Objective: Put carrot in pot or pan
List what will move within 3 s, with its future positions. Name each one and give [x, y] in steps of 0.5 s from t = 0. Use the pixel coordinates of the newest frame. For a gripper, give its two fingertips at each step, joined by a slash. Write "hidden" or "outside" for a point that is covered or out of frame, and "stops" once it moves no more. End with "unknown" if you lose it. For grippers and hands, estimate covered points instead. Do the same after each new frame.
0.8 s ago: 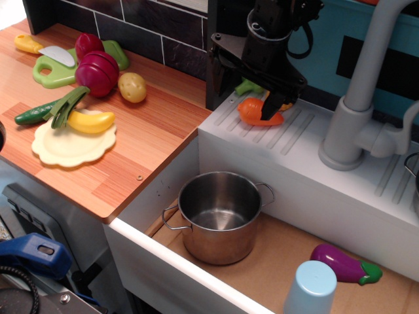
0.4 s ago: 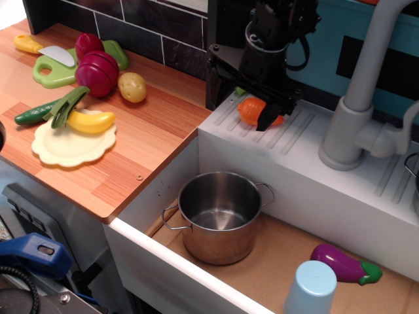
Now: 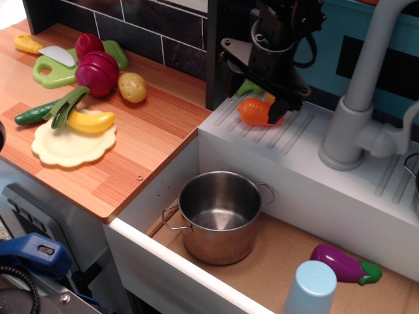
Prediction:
orange toy carrot: [259, 113] [259, 113] [256, 113] [255, 113] [245, 123] [233, 135] [221, 147]
black robot gripper: [230, 97]/[271, 124] [235, 95]/[271, 121] [234, 105]/[268, 129] [238, 114]/[268, 131] [229, 126]/[258, 141] [215, 140]/[247, 154] [201, 153]/[235, 167]

